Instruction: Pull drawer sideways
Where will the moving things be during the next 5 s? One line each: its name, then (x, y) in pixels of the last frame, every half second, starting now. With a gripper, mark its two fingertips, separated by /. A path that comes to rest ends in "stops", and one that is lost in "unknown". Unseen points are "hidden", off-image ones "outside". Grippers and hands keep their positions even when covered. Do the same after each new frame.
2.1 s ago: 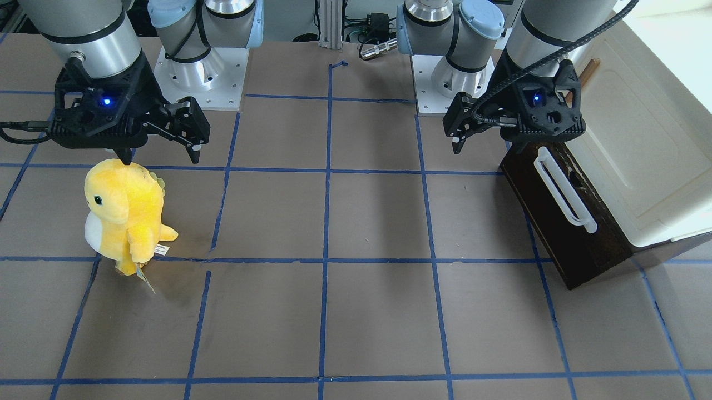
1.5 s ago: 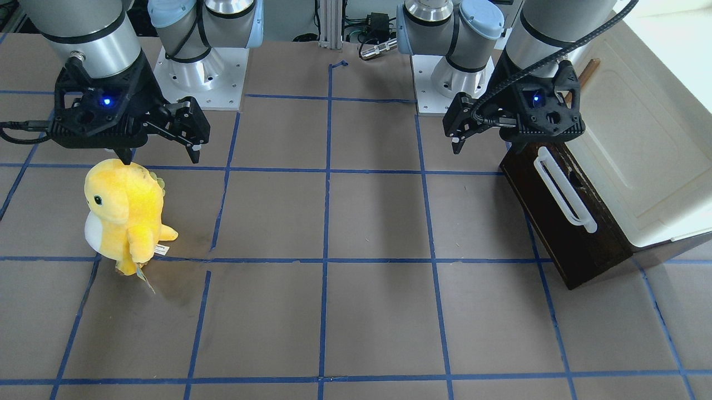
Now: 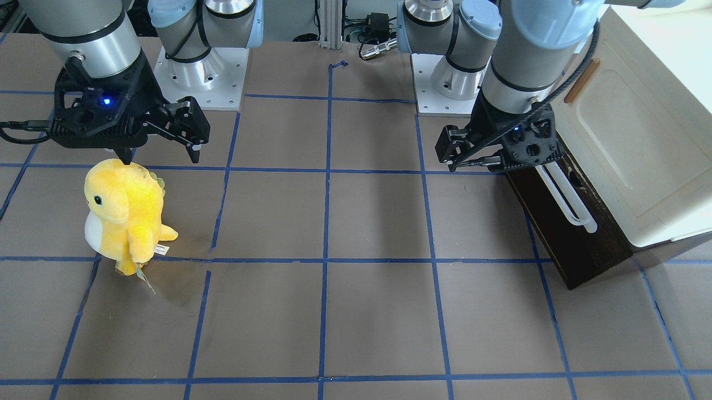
right gripper: (452, 171)/(510, 172) (486, 162)/(510, 162) (518, 154)/(511, 153) (529, 163)/(521, 164) (539, 171)/(531, 174) (550, 175)/(542, 179) (562, 178)/(554, 182) (568, 181)/(561, 185) (568, 184)/(561, 187) stops

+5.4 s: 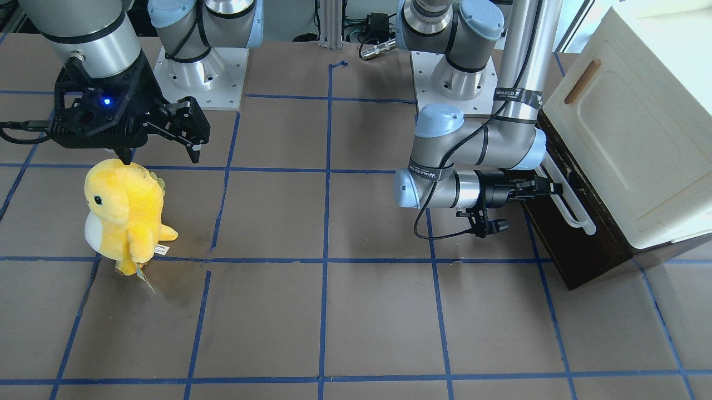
dark brown drawer with white handle: (573, 198) (570, 199) (566, 199) (563, 199) (558, 199) (555, 200) (554, 200) stops
right gripper: (562, 188)/(557, 190) (557, 189)/(552, 191) (549, 190)/(545, 192) (541, 192)/(536, 194) (531, 193)/(527, 195) (523, 193)/(520, 196) (521, 193)/(518, 196) (519, 193)/(516, 196) (517, 194)/(513, 196) stops

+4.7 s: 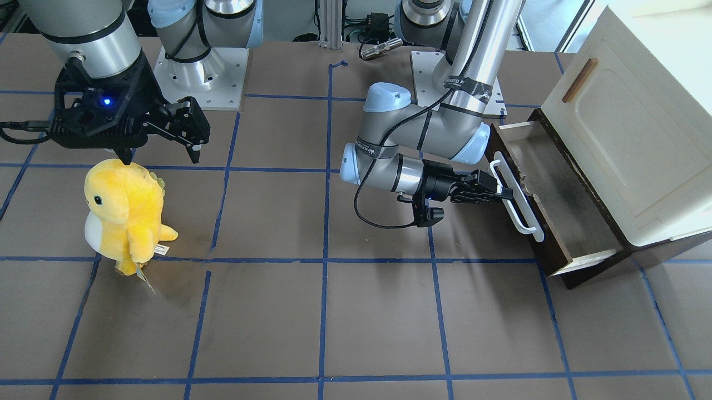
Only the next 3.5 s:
right gripper: (513, 194)/(510, 197) (515, 189)/(508, 194) (517, 180)/(506, 185) (511, 171)/(505, 174) (488, 167)/(510, 167) (464, 163)/(515, 160) (457, 153)/(516, 149) (455, 141)/(516, 136)

